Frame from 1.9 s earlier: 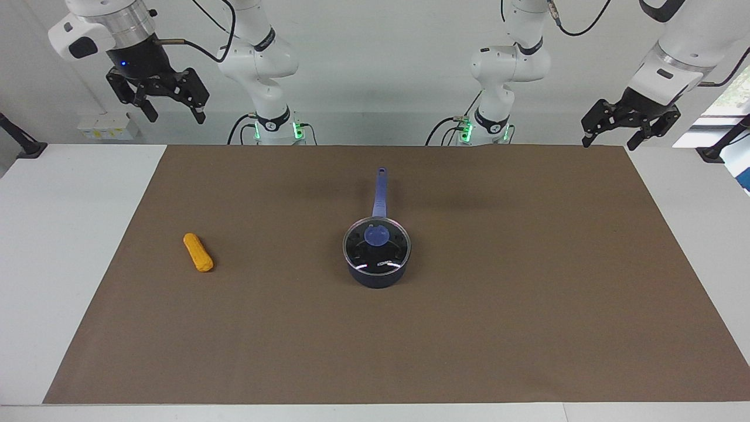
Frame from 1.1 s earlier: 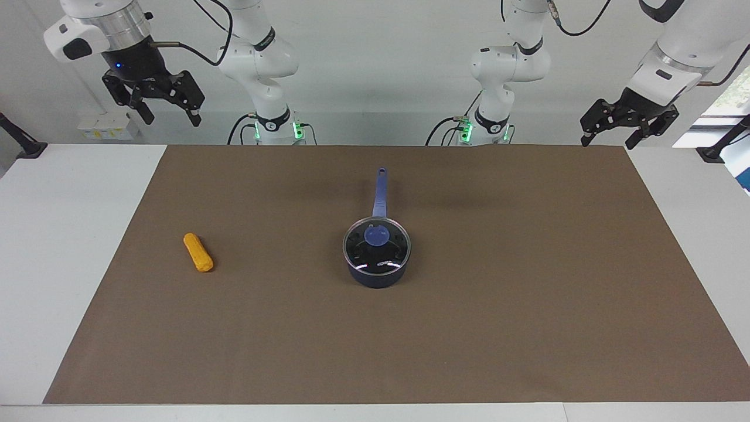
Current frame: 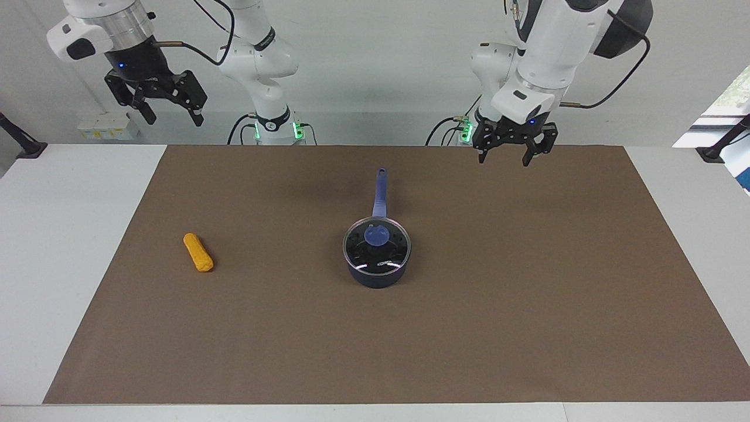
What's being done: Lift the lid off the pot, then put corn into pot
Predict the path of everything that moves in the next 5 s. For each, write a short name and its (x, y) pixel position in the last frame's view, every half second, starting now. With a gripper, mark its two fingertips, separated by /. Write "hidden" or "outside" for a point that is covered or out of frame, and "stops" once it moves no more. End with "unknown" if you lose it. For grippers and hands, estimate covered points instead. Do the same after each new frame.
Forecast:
yellow corn cob: (198, 252) (198, 252) (198, 252) (198, 252) (198, 252) (194, 253) (183, 257) (172, 242) (181, 225) (236, 223) (308, 232)
glass lid with blue knob: (376, 244) (376, 244) (376, 244) (376, 244) (376, 244) (376, 244) (377, 244) (385, 240) (438, 249) (496, 256) (537, 252)
robot's left gripper: (484, 160)/(525, 163) (429, 190)/(468, 192) (382, 220)/(418, 222) (363, 228)/(398, 230) (359, 233)/(393, 234) (360, 237)/(395, 238) (365, 240)/(389, 239) (368, 232)/(394, 232) (428, 243)/(453, 241) (485, 249)/(509, 247) (529, 249)/(552, 247)
robot's right gripper: (154, 121)/(198, 123) (163, 124)/(208, 125) (143, 169)/(185, 169) (151, 210)/(187, 209) (167, 237)/(200, 235) (179, 251)/(203, 249) (181, 252)/(193, 252) (168, 236)/(180, 236) (171, 211)/(184, 211) (229, 215)/(243, 215) (304, 223)/(317, 223)

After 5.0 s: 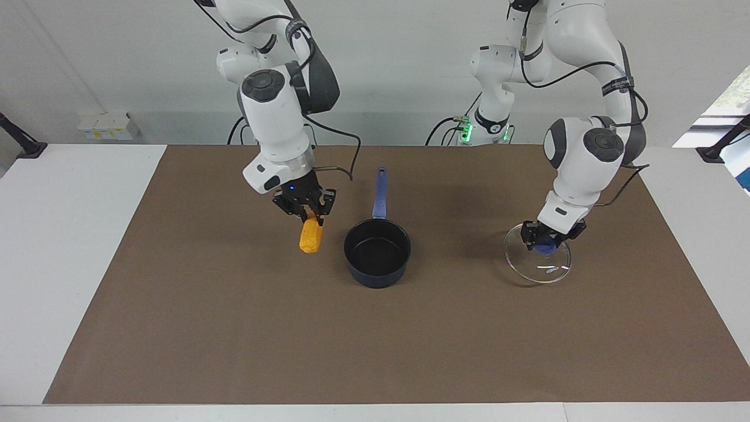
yellow corn cob: (312, 232) (360, 240) (372, 249) (373, 253) (374, 254) (378, 256) stops
glass lid with blue knob: (539, 252) (554, 252) stops
robot's left gripper: (531, 249)/(554, 247) (549, 247)/(574, 246) (542, 249)/(576, 248) (555, 231)/(592, 231) (571, 191)/(611, 193) (577, 165)/(619, 168) (576, 166)/(618, 169) (577, 164)/(619, 168) (576, 158)/(617, 162) (579, 155)/(620, 158) (577, 153)/(618, 156)
robot's right gripper: (307, 223)/(320, 223) (355, 234)/(367, 234) (367, 242)/(379, 242) (367, 247)/(379, 247) (358, 245)/(388, 245) (352, 246)/(386, 246) (279, 227)/(317, 232) (199, 178)/(238, 185) (168, 130)/(207, 137) (164, 131)/(202, 139) (161, 131)/(200, 138)

